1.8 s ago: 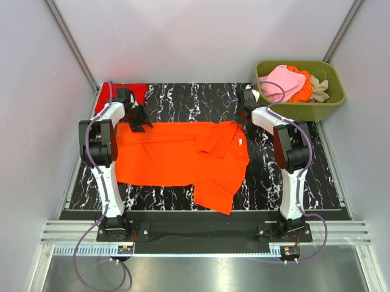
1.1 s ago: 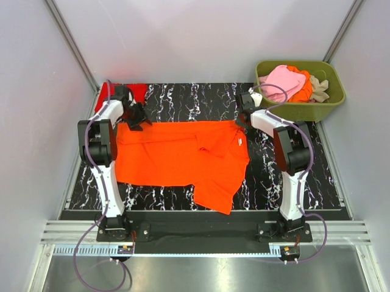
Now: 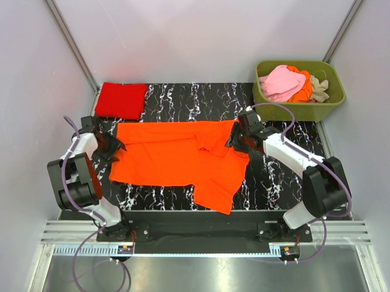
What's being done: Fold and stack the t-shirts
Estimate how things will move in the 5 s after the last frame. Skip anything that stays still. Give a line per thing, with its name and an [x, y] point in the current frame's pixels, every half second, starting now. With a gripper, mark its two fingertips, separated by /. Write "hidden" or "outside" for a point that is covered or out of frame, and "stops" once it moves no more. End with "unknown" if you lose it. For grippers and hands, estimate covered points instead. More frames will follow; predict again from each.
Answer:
robot's left gripper: [119, 159]/[125, 150] [118, 144]/[124, 135] [119, 139]/[123, 135] [121, 138]/[121, 138] [119, 137]/[119, 137] [117, 137]/[117, 137] [117, 138]/[117, 138] [113, 134]/[118, 129] [127, 133]/[132, 128] [126, 134]/[131, 130] [124, 133]/[129, 128]
robot's right gripper: [226, 146]/[234, 149] [222, 150]/[228, 154] [221, 150]/[226, 155] [221, 155]/[223, 156] [225, 147]/[225, 147] [229, 150]/[229, 150] [230, 159]/[230, 159] [230, 143]/[238, 147] [234, 125]/[240, 127] [237, 126]/[237, 126] [240, 125]/[240, 125]

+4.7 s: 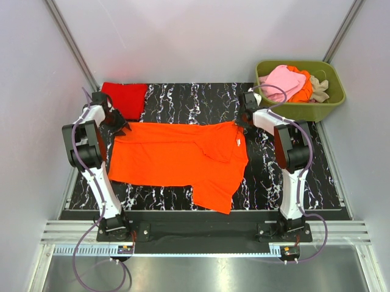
robot's left gripper: [125, 134]/[130, 130] [121, 131]/[128, 125] [106, 152]/[113, 143] [113, 181]/[118, 173] [102, 169]/[110, 160] [102, 168]/[109, 157] [104, 170]/[111, 160] [106, 173]/[112, 163] [111, 189]/[117, 179] [110, 186]/[113, 180] [110, 174]/[110, 174]
robot's right gripper: [240, 125]/[240, 125] [237, 124]/[240, 126] [226, 135]/[232, 138] [228, 160]/[235, 163] [222, 191]/[229, 193] [223, 209]/[230, 212] [226, 211]/[232, 214] [227, 204]/[227, 204] [224, 193]/[224, 193] [227, 189]/[227, 189] [228, 183]/[228, 183]

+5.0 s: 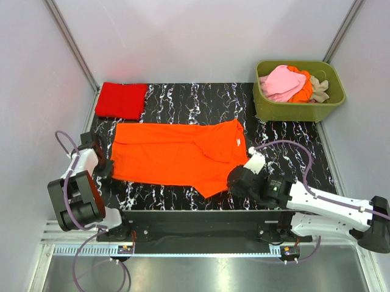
orange t-shirt: [182, 157] [180, 150] [179, 149] [179, 148] [179, 149] [179, 149] [178, 147] stops
robot's left gripper: [111, 175]/[111, 175] [110, 161]/[110, 161] [109, 150]/[109, 150] [106, 156]/[106, 156] [105, 165]/[105, 165] [105, 159]/[105, 159] [105, 149]/[105, 149] [112, 140]/[112, 140] [114, 140]/[114, 140] [111, 138]/[115, 135] [114, 134]/[120, 130]
robot's right gripper: [228, 185]/[228, 185] [226, 162]/[226, 162] [221, 150]/[221, 150] [221, 153]/[221, 153] [225, 165]/[225, 165] [219, 153]/[219, 153] [226, 137]/[226, 137] [226, 133]/[226, 133] [235, 136]/[235, 136] [232, 136]/[232, 136] [230, 140]/[230, 140]

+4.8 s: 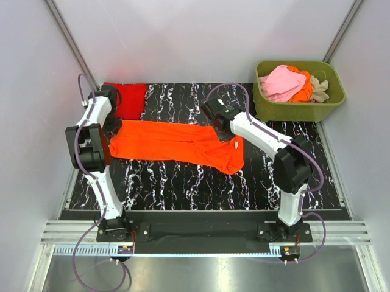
robot's left gripper: [110, 138]/[115, 134] [132, 130]/[141, 125] [139, 148]/[148, 144] [139, 153]/[147, 148] stops
robot's right gripper: [229, 139]/[229, 139] [229, 138]/[229, 138] [227, 129]/[227, 129] [225, 124]/[225, 124] [214, 116]/[214, 116] [212, 113]/[212, 113] [211, 115]/[218, 109] [226, 151]/[234, 156] [237, 159]/[243, 165] [243, 161]/[246, 164] [249, 161]/[249, 161]

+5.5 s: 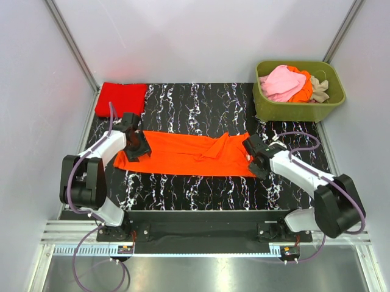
robot's left gripper: [139, 160]/[149, 155] [188, 138]/[196, 138] [207, 151]/[215, 153] [212, 153]/[219, 156] [215, 154]/[220, 157] [213, 154]/[217, 157] [216, 154]/[216, 154] [214, 153]/[215, 153] [215, 150]/[216, 151] [214, 151]/[214, 151] [207, 146]/[207, 146]
robot's right gripper: [255, 173]/[257, 174] [242, 149]/[249, 152] [234, 126]/[237, 127] [229, 126]/[232, 128] [229, 128]/[232, 129] [228, 128]/[231, 129] [227, 132]/[230, 133] [226, 134]/[227, 135] [226, 133]/[226, 133] [226, 131]/[226, 131] [225, 126]/[225, 126]

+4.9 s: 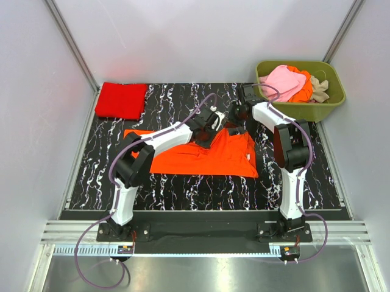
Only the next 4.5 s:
orange t-shirt: [190, 153] [190, 154] [188, 154] [188, 155] [188, 155] [188, 155] [187, 155] [187, 155] [184, 156] [169, 162]
robot's left gripper: [208, 147]/[208, 147] [208, 147]/[208, 147] [206, 148]/[206, 148] [205, 153]/[205, 153] [200, 155]/[204, 158] [207, 153]/[210, 154] [201, 159]/[206, 160] [174, 140]/[179, 138] [152, 154]/[157, 151] [133, 166]/[138, 160]
robot's right gripper: [225, 127]/[225, 127] [227, 130]/[227, 130] [233, 135]/[233, 135] [235, 151]/[235, 151] [234, 156]/[236, 157] [232, 152]/[233, 152] [234, 149]/[235, 150] [237, 141]/[238, 141] [238, 150]/[239, 150] [225, 164]/[225, 164]

